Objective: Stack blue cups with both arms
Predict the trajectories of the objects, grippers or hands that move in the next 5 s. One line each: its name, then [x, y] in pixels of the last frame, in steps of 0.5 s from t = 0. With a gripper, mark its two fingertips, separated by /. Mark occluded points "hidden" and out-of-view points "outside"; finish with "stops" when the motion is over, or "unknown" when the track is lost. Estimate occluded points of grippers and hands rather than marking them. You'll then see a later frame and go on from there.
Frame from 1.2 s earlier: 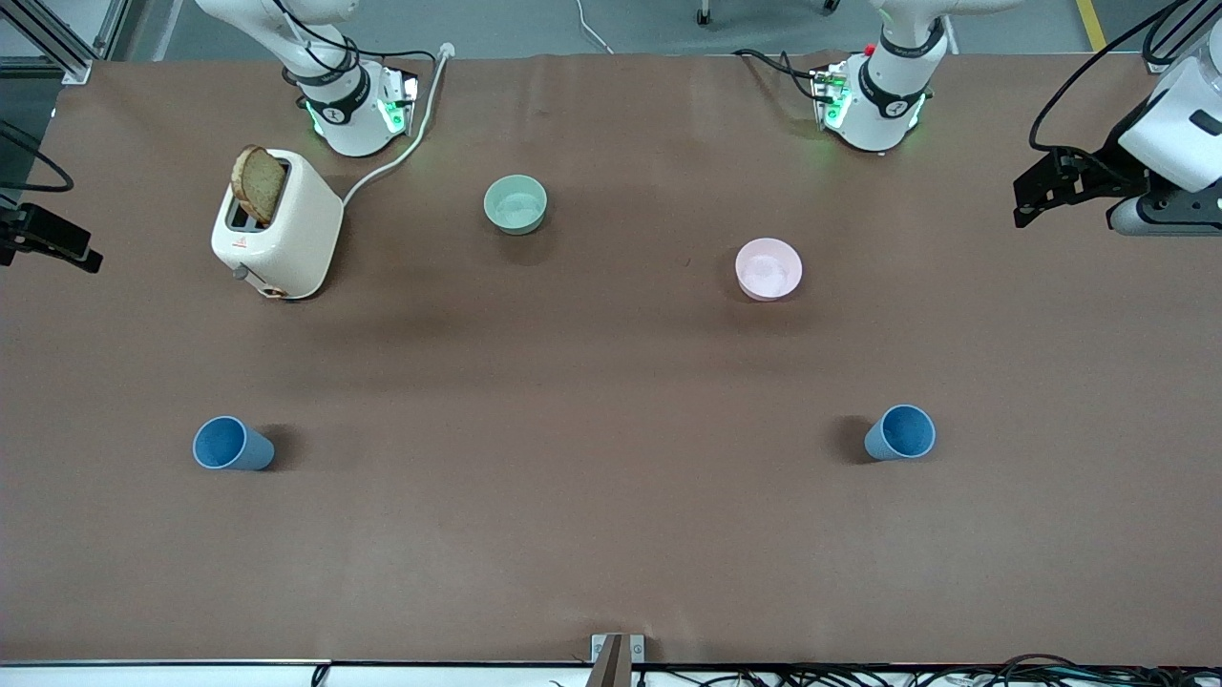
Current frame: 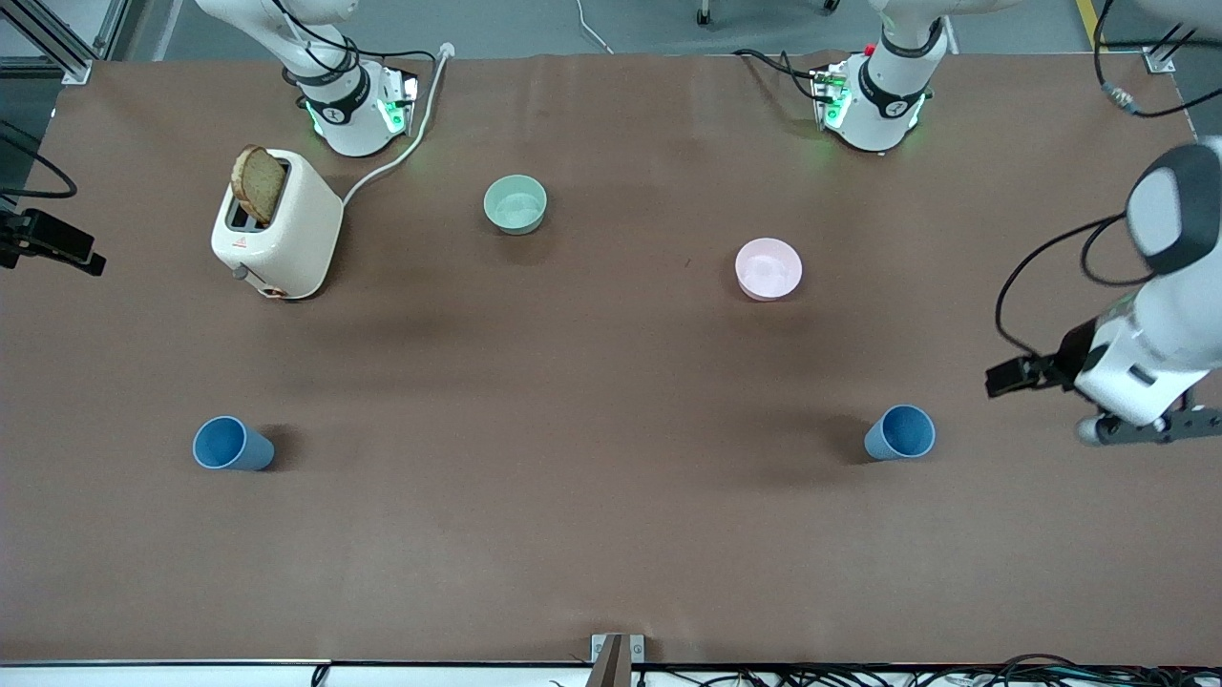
blue cup: [233, 445] [233, 445] [233, 445] [233, 445] [237, 443] [277, 432] [316, 420] [396, 369] [504, 306] [574, 305] [601, 318]
blue cup: [899, 433] [899, 433] [899, 433] [891, 429] [841, 420] [746, 392] [651, 363] [600, 347] stops
robot's left gripper: [992, 390]/[1059, 384] [932, 430]/[985, 419] [908, 430]/[947, 422] [918, 427]/[921, 426] [851, 412]/[854, 411] [686, 346]/[689, 345] [626, 333]/[628, 332] [607, 346]/[620, 336] [665, 340]/[711, 303] [836, 323]/[898, 285] [980, 304]/[1057, 275]
robot's right gripper: [20, 261]/[100, 268] [58, 346]/[131, 351] [133, 440]/[194, 440] [173, 449]/[229, 446] [196, 448]/[222, 446] [204, 448]/[206, 448] [225, 447]/[227, 447] [373, 367]/[375, 368] [485, 297]/[488, 298] [561, 295]/[564, 296] [575, 316]/[577, 317]

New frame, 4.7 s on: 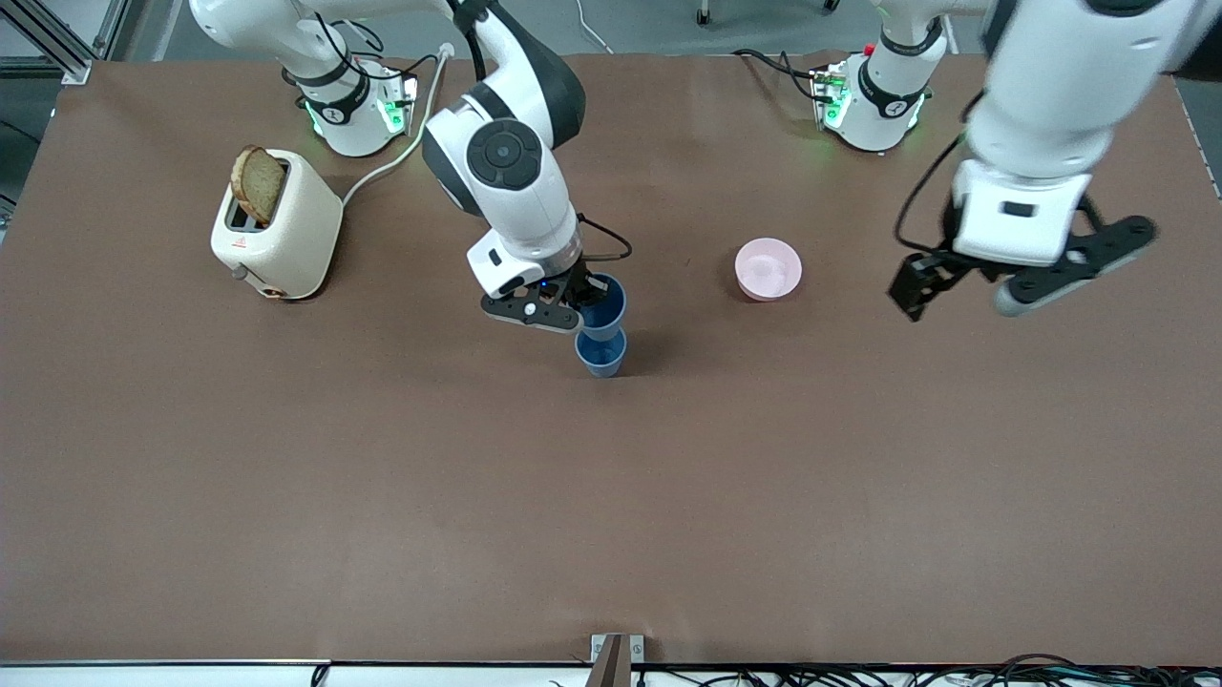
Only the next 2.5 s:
blue cup: [600, 309] [601, 324] [601, 332] stops
robot's left gripper: [912, 315]/[982, 279] [1025, 281]/[1107, 258] [1029, 233]/[1113, 231] [998, 232]/[1079, 233] stops
robot's right gripper: [574, 305]/[576, 306] [575, 322]/[578, 322] [574, 327]/[577, 328] [567, 330]/[588, 335] [465, 336]/[524, 354] [223, 312]/[286, 332]

